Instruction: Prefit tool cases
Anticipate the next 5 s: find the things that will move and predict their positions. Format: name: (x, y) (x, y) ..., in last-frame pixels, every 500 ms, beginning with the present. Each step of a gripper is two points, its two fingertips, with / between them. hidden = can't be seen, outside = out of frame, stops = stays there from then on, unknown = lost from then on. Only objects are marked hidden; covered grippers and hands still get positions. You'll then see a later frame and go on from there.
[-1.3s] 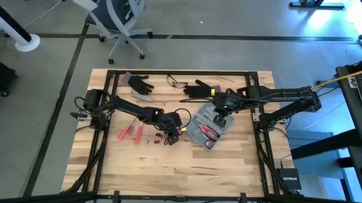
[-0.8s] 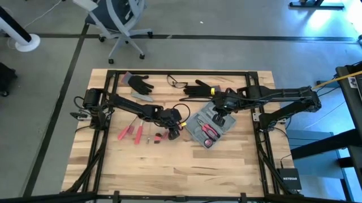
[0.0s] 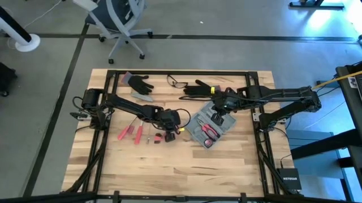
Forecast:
robot's left gripper: (174, 131)/(174, 131) (175, 132)/(175, 132) (175, 139)/(175, 139) (175, 133)/(175, 133) (177, 137)/(177, 137) (173, 139)/(173, 139) (173, 137)/(173, 139) (173, 135)/(174, 139) (182, 116)/(182, 116) (190, 118)/(190, 118) (196, 120)/(196, 120)
robot's right gripper: (213, 108)/(213, 108) (212, 107)/(212, 107) (212, 107)/(212, 107) (212, 107)/(212, 107) (212, 107)/(212, 107) (212, 106)/(212, 106) (212, 107)/(212, 107) (212, 111)/(212, 111) (215, 132)/(215, 132) (212, 129)/(212, 129) (214, 132)/(214, 132)

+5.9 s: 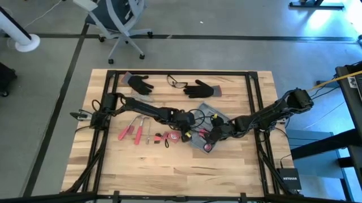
grey plastic tool case: (206, 127) (205, 131) (205, 131) (205, 131) (202, 132) (206, 135) (208, 134) (207, 136) (207, 136) (209, 135) (210, 134)
black tape roll with pink centre: (208, 147) (206, 151) (206, 151) (206, 151) (201, 151) (198, 152) (196, 150) (195, 152) (196, 152) (200, 153) (204, 153)
robot's left gripper: (190, 131)/(190, 131) (189, 125)/(189, 125) (188, 132)/(188, 132) (190, 127)/(190, 127) (188, 128)/(188, 128) (196, 129)/(196, 129) (201, 137)/(201, 137) (189, 126)/(189, 126) (188, 138)/(188, 138) (192, 143)/(192, 143) (197, 144)/(197, 144)
robot's right gripper: (209, 137)/(209, 137) (209, 141)/(209, 141) (208, 138)/(208, 138) (207, 138)/(207, 138) (202, 140)/(202, 140) (203, 139)/(203, 139) (201, 139)/(201, 139) (203, 140)/(203, 140) (200, 142)/(200, 141) (201, 145)/(205, 140) (203, 142)/(208, 138)

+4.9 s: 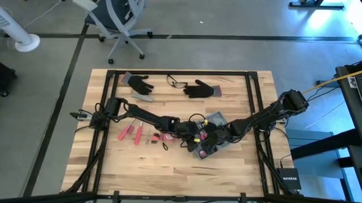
grey plastic tool case: (210, 135) (210, 132) (213, 130) (213, 127) stops
pink-handled pliers: (204, 138) (205, 136) (206, 135) (208, 134) (207, 133) (196, 134) (186, 135) (181, 136) (179, 137) stops
black tape roll with pink centre: (203, 153) (206, 151) (209, 149) (215, 147) stops
robot's left gripper: (197, 143)/(197, 143) (189, 137)/(189, 137) (187, 132)/(187, 132) (186, 136)/(186, 136) (188, 132)/(188, 132) (182, 103)/(182, 103) (165, 88)/(165, 88) (161, 90)/(161, 90) (161, 90)/(161, 90) (160, 90)/(160, 90) (168, 100)/(168, 100)
robot's right gripper: (203, 143)/(207, 138) (203, 141)/(208, 137) (203, 137)/(208, 133) (208, 136)/(209, 135) (207, 134)/(208, 133) (190, 136)/(191, 135) (174, 134)/(175, 135) (179, 132)/(180, 132) (177, 132)/(179, 134) (175, 136)/(181, 138) (208, 128)/(215, 124)

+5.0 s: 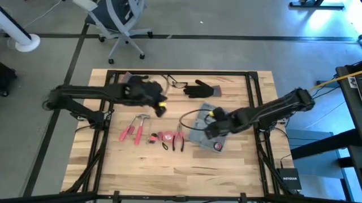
robot's left gripper: (168, 100)/(168, 100) (191, 129)/(191, 129) (193, 126)/(193, 126) (191, 130)/(191, 130) (192, 125)/(192, 125) (193, 110)/(193, 110) (193, 109)/(193, 109) (193, 108)/(193, 108) (180, 94)/(180, 94) (177, 103)/(177, 103) (177, 103)/(177, 103)
robot's right gripper: (208, 128)/(215, 124) (218, 142)/(226, 140) (212, 146)/(220, 145) (210, 145)/(218, 145) (216, 141)/(217, 141) (223, 141)/(223, 141) (223, 142)/(223, 142) (197, 137)/(197, 137) (180, 135)/(180, 135) (186, 137)/(186, 137) (189, 137)/(189, 137)

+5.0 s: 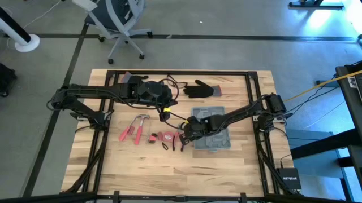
robot's left gripper: (177, 103)/(177, 103) (176, 104)/(176, 104) (176, 104)/(176, 104) (167, 108)/(167, 108) (157, 98)/(157, 98) (142, 99)/(142, 99) (144, 106)/(144, 106) (142, 103)/(142, 103) (140, 100)/(140, 100) (136, 104)/(139, 108) (135, 102)/(139, 108)
robot's right gripper: (189, 137)/(189, 137) (187, 138)/(188, 137) (186, 139)/(190, 137) (200, 128)/(201, 127) (194, 120)/(194, 120) (208, 108)/(208, 108) (208, 109)/(208, 109) (207, 112)/(207, 112) (206, 110)/(206, 110) (188, 123)/(191, 117) (187, 134)/(188, 129)

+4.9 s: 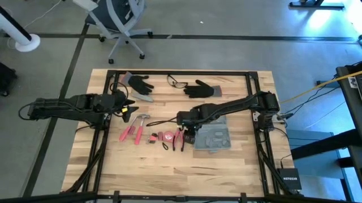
robot's left gripper: (135, 103)/(139, 108) (135, 101)/(138, 106) (135, 101)/(138, 106) (134, 101)/(138, 106) (134, 101)/(137, 106) (136, 102)/(140, 107) (137, 103)/(141, 108) (137, 103)/(141, 108) (143, 105)/(146, 109) (182, 124)/(182, 124) (202, 135)/(202, 135)
robot's right gripper: (186, 135)/(188, 129) (187, 135)/(188, 131) (188, 134)/(188, 133) (192, 127)/(192, 127) (225, 137)/(225, 137) (228, 141)/(228, 141) (227, 141)/(228, 140) (227, 141)/(229, 138) (225, 140)/(225, 140) (223, 126)/(223, 126) (224, 123)/(224, 123)

